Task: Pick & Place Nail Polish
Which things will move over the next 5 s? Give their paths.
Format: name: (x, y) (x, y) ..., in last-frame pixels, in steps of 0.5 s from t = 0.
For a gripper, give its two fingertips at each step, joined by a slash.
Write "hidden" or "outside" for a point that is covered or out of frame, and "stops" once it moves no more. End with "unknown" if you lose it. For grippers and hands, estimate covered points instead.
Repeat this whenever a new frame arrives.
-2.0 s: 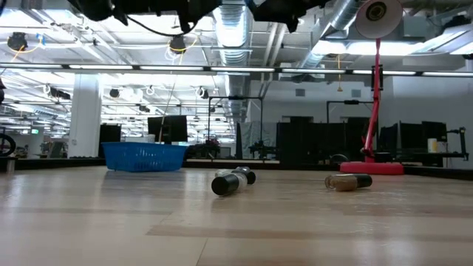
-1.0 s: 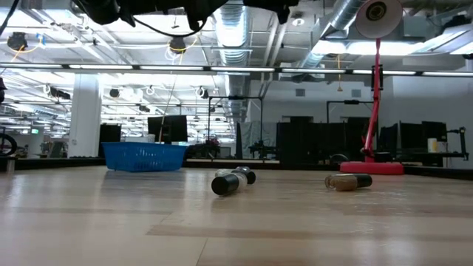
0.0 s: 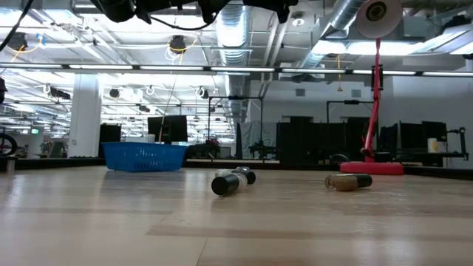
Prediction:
dark nail polish bottle: hidden hidden hidden hidden hidden hidden hidden hidden (185, 55) (166, 135) hidden
robot's left gripper: outside outside outside outside outside outside outside outside (192, 56)/(195, 51) (170, 125)/(175, 122) (150, 145)/(156, 143)
robot's right gripper: outside/(244, 0) outside/(245, 2) outside/(245, 1) outside outside outside outside outside outside outside/(267, 0) outside/(267, 1)

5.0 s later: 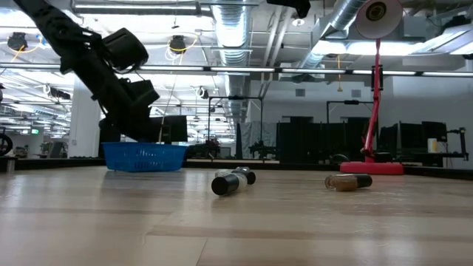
amber nail polish bottle with black cap: (348, 182) (348, 182) (348, 182) (348, 182) (348, 182) (348, 182) (345, 182) (341, 181) (313, 144) (247, 53) (218, 8)
robot's left gripper: (150, 145)/(156, 143) (147, 147)/(155, 145) (167, 119)/(178, 110) (168, 69)/(175, 53) (167, 58)/(172, 40) (167, 58)/(172, 40) (167, 58)/(172, 40) (168, 57)/(173, 39) (171, 46)/(174, 25) outside outside
robot's right gripper: outside/(267, 1) outside/(267, 1) (277, 32)/(279, 42) (315, 114)/(304, 118) (355, 169)/(334, 168) (364, 181)/(342, 179) (364, 182)/(343, 179) (358, 191)/(340, 188) (329, 181)/(326, 181) (237, 55)/(237, 57) (215, 7)/(216, 10)

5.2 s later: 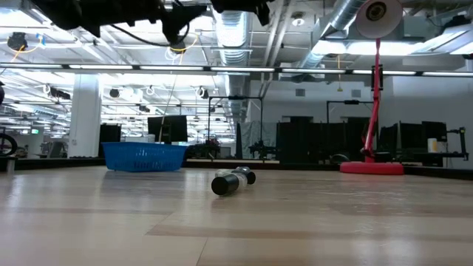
robot's left gripper: (207, 7)/outside (212, 5)/outside outside outside outside outside outside outside outside outside outside
robot's right gripper: (214, 3)/(215, 6) outside/(214, 3) outside/(213, 1) outside outside outside outside outside outside (212, 0)/(214, 4) (214, 3)/(215, 6)

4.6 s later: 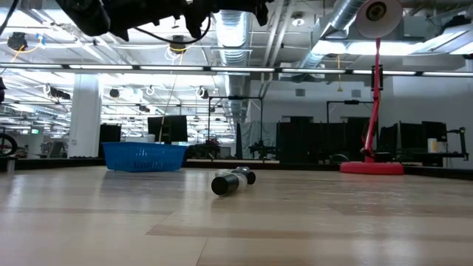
amber nail polish bottle with black cap: (214, 3) (214, 3) (214, 2) (205, 1) (164, 78) (136, 126) (131, 137) (127, 146) hidden hidden hidden
robot's left gripper: outside outside outside outside (174, 82)/(176, 80) (144, 132)/(149, 132) (139, 138)/(145, 139) (137, 144)/(143, 146) (136, 147)/(143, 150) (149, 130)/(162, 128) (160, 72)/(171, 60)
robot's right gripper: (213, 2)/(215, 6) (214, 2)/(215, 6) (213, 2)/(215, 6) outside/(222, 10) (233, 4)/(238, 19) (235, 5)/(239, 17) (235, 5)/(239, 17) (235, 5)/(239, 17) (235, 5)/(239, 17) (250, 47)/(262, 59) (240, 131)/(258, 137)

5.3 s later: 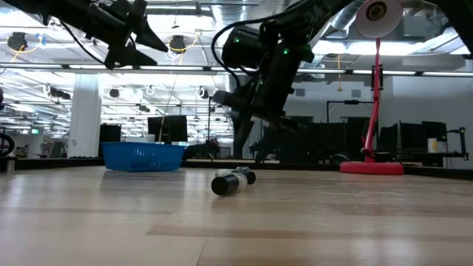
blue-gray nail polish bottle: (242, 171) (242, 171) (252, 172) (233, 110) (214, 48) (202, 8) (201, 3) (200, 1) (200, 1) (201, 4) (192, 39)
robot's left gripper: (157, 65)/(168, 52) (157, 65)/(168, 52) (157, 65)/(168, 53) (160, 65)/(169, 50) (174, 44)/(178, 22) (196, 32)/(196, 6) (207, 19)/outside (208, 10)/outside (207, 5)/outside (207, 2)/outside (203, 37)/(204, 30)
robot's right gripper: (237, 156)/(256, 161) (232, 172)/(251, 177) (244, 179)/(250, 180) (234, 149)/(237, 151) (208, 40)/(210, 44) (200, 4)/(201, 8) outside/(199, 0) outside outside outside outside

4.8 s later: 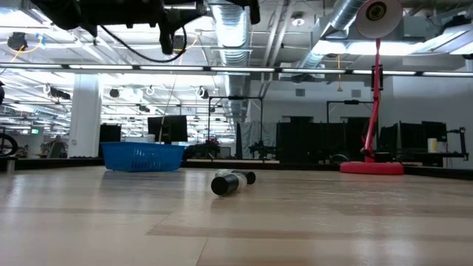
blue-gray nail polish bottle: (201, 5) (178, 90) hidden hidden hidden hidden hidden hidden hidden hidden hidden
clear nail polish bottle with black cap: (236, 177) (236, 177) (236, 177) (236, 177) (236, 177) (236, 177) (235, 176) (231, 153) (222, 65) (219, 6) (222, 1)
robot's left gripper: (207, 10)/outside (178, 96)/(181, 93) (159, 133)/(162, 132) (151, 150)/(157, 150) (157, 124)/(170, 117) (157, 85)/(167, 73) (158, 85)/(168, 72) (159, 84)/(169, 71) (179, 42)/(180, 20) outside (209, 6)/outside
robot's right gripper: outside outside outside outside (242, 45)/(255, 61) (241, 138)/(257, 145) (238, 184)/(255, 184) (256, 189)/(259, 189) (220, 67)/(223, 70) (222, 1)/(224, 4) (222, 2)/(224, 6)

